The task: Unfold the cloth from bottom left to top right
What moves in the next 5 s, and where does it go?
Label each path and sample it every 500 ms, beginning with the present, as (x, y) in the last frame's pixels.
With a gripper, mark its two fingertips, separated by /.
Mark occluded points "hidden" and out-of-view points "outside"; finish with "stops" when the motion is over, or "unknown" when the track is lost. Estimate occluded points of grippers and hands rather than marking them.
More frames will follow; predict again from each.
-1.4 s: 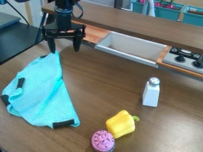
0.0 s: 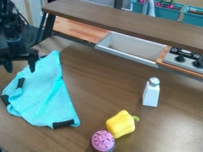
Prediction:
turquoise cloth: (42, 94) (42, 94) (42, 94) (42, 94) (41, 93) (41, 93) (41, 94) (42, 94) (43, 92) (49, 90) (59, 91)
black robot gripper: (10, 73)/(33, 72) (3, 78)/(25, 78) (1, 83)/(23, 84) (3, 88)/(23, 88) (11, 87)/(22, 88) (20, 83)/(26, 84) (28, 78)/(34, 78) (43, 70)/(49, 70) (69, 64)/(74, 64) (89, 65)/(94, 65) (101, 70)/(105, 69)

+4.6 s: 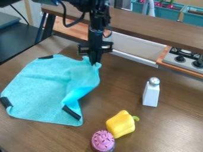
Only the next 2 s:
turquoise cloth: (51, 90) (59, 91) (60, 92) (63, 92) (64, 92)
black robot gripper: (93, 65)/(98, 65) (101, 71)/(105, 70) (101, 75)/(105, 73) (96, 69)/(109, 65) (94, 66)/(112, 61)

